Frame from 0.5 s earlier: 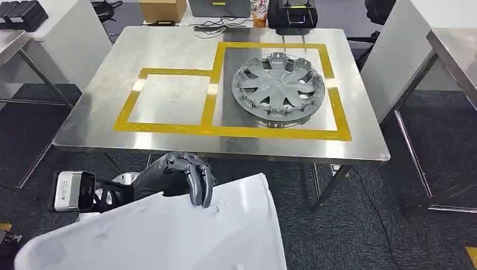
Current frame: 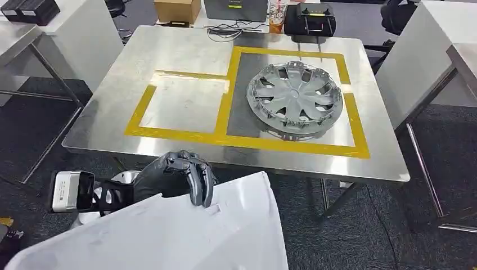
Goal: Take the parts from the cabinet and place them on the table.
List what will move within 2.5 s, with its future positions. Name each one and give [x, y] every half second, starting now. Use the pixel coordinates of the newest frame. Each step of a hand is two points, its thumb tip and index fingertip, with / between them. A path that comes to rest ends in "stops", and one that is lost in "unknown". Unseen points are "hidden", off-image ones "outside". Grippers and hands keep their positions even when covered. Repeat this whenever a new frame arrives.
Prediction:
white plastic panel: [175, 243] [177, 243] [175, 242] [195, 233] [235, 135] [197, 133]
left robot hand: [191, 207]/[197, 204] [191, 206]/[197, 204] [186, 204]/[192, 201] [186, 192]/[191, 189] [191, 129]/[197, 125] [173, 128]/[178, 124]

